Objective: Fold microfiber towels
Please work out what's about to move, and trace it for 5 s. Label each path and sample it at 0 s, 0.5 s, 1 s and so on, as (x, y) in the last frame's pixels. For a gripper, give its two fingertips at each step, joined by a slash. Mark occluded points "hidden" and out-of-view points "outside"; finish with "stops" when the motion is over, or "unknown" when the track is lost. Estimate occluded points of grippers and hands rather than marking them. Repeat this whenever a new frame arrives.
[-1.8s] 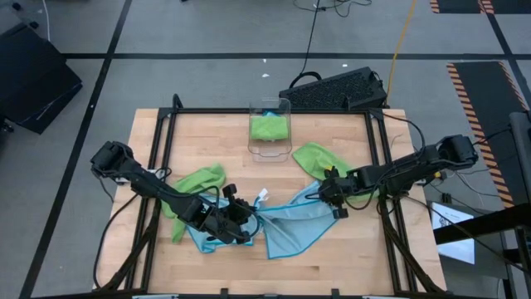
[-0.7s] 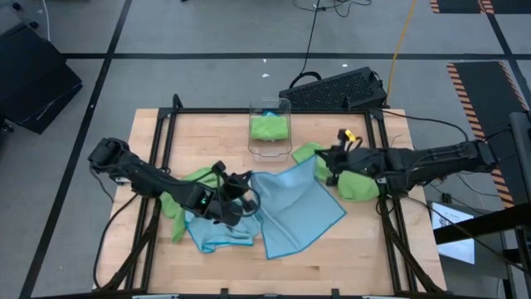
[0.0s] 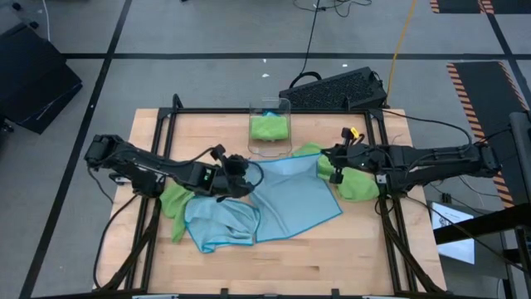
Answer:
light blue microfiber towel: (291, 199) (296, 207) (297, 208) (293, 200) (295, 204) (296, 208) (297, 217) (290, 242) (278, 245) (275, 234) (273, 224)
robot's left gripper: (247, 159)/(247, 159) (258, 190)/(258, 190) (259, 204)/(259, 204) (250, 174)/(250, 174) (252, 187)/(252, 188) (257, 211)/(257, 212) (262, 234)/(262, 234) (259, 264)/(259, 265) (231, 184)/(231, 185) (237, 175)/(237, 175) (233, 200)/(233, 200)
robot's right gripper: (321, 150)/(321, 150) (322, 169)/(322, 169) (332, 177)/(332, 177) (315, 148)/(315, 148) (318, 157)/(318, 157) (323, 177)/(323, 177) (326, 198)/(326, 198) (331, 225)/(331, 225) (332, 188)/(332, 188) (328, 182)/(328, 182) (322, 201)/(322, 201)

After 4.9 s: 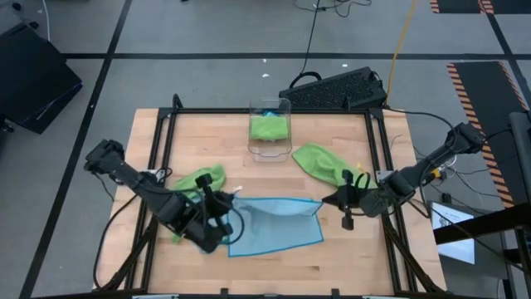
robot's left gripper: (235, 195)/(235, 195) (234, 207)/(234, 208) (230, 190)/(230, 190) (229, 185)/(229, 185) (228, 193)/(229, 193) (233, 212)/(233, 212) (236, 222)/(236, 222) (237, 228)/(237, 228) (238, 230)/(238, 231) (239, 242)/(240, 251) (236, 240)/(238, 252)
robot's right gripper: (322, 200)/(322, 200) (324, 185)/(324, 185) (320, 168)/(320, 168) (316, 159)/(316, 159) (316, 169)/(316, 169) (318, 190)/(318, 190) (321, 203)/(321, 203) (323, 208)/(323, 208) (326, 216)/(325, 215) (326, 218)/(324, 213) (325, 216)/(324, 210)

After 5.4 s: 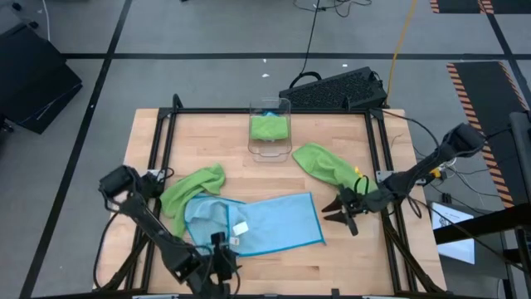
robot's left gripper: (241, 254)/(242, 265) (230, 235)/(236, 247) (215, 200)/(225, 212) (226, 196)/(231, 209) (227, 195)/(231, 208) (228, 202)/(229, 210) (227, 206)/(228, 213) (224, 206)/(229, 217) (226, 206)/(233, 215) (228, 208)/(231, 211) (228, 210)/(228, 210)
robot's right gripper: (323, 218)/(321, 212) (308, 227)/(308, 220) (278, 226)/(278, 219) (279, 219)/(278, 212) (279, 219)/(279, 212) (277, 212)/(277, 205) (277, 213)/(277, 206) (279, 217)/(278, 210) (279, 217)/(278, 210) (278, 217)/(277, 210) (253, 218)/(253, 211)

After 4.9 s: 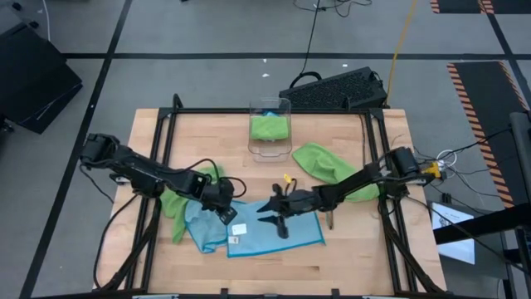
robot's left gripper: (228, 209)/(228, 209) (226, 215)/(226, 215) (228, 214)/(228, 214) (231, 216)/(232, 217) (234, 219)/(234, 219) (228, 217)/(232, 226) (227, 245)/(234, 254) (229, 251)/(238, 254) (232, 256)/(238, 258) (233, 251)/(233, 251) (240, 223)/(240, 223)
robot's right gripper: (257, 219)/(257, 212) (242, 218)/(240, 209) (238, 214)/(236, 204) (234, 216)/(232, 207) (235, 219)/(233, 215) (238, 217)/(238, 217) (238, 217)/(238, 217) (237, 218)/(237, 218) (236, 218)/(236, 218) (238, 216)/(238, 216) (260, 212)/(260, 212)

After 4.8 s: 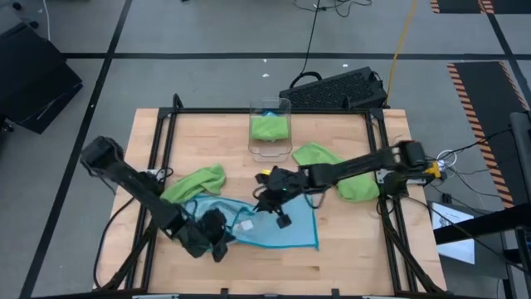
light blue microfiber towel: (273, 223) (263, 235) (263, 234) (269, 225) (276, 215) (277, 212) (277, 210) (276, 208) (276, 209) stops
robot's left gripper: (235, 237)/(235, 237) (250, 229)/(250, 230) (236, 187)/(236, 187) (246, 172)/(246, 172) (249, 197)/(248, 197) (251, 186)/(251, 186) (250, 164)/(250, 165) (249, 181)/(249, 182) (250, 194)/(250, 195) (251, 202)/(251, 203) (255, 212)/(255, 213)
robot's right gripper: (253, 211)/(253, 211) (270, 220)/(270, 220) (278, 203)/(278, 203) (286, 180)/(286, 180) (292, 197)/(292, 197) (289, 191)/(289, 191) (292, 171)/(292, 171) (290, 183)/(290, 183) (291, 193)/(291, 193) (290, 201)/(290, 201) (292, 205)/(292, 205)

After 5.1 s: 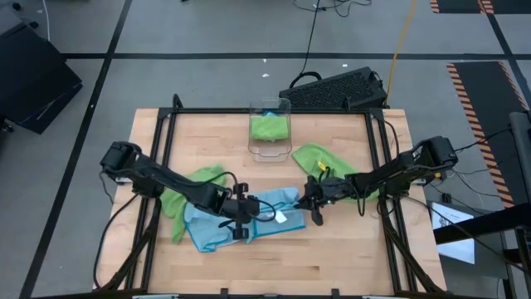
light blue microfiber towel: (276, 213) (276, 213) (275, 213) (275, 213) (275, 215) (274, 219) (274, 220) (276, 223) (279, 227) stops
robot's left gripper: (254, 214)/(254, 215) (254, 214)/(254, 216) (254, 217)/(254, 226) (262, 222)/(261, 234) (266, 217)/(269, 228) (273, 238)/(273, 250) (270, 219)/(272, 231) (267, 209)/(269, 220) (272, 204)/(274, 214) (277, 205)/(280, 216) (265, 210)/(268, 220)
robot's right gripper: (293, 206)/(293, 206) (294, 214)/(294, 211) (299, 221)/(298, 214) (296, 221)/(295, 214) (284, 220)/(285, 216) (289, 231)/(289, 229) (280, 230)/(280, 227) (280, 240)/(280, 237) (295, 239)/(294, 236) (298, 210)/(298, 207) (287, 211)/(287, 211)

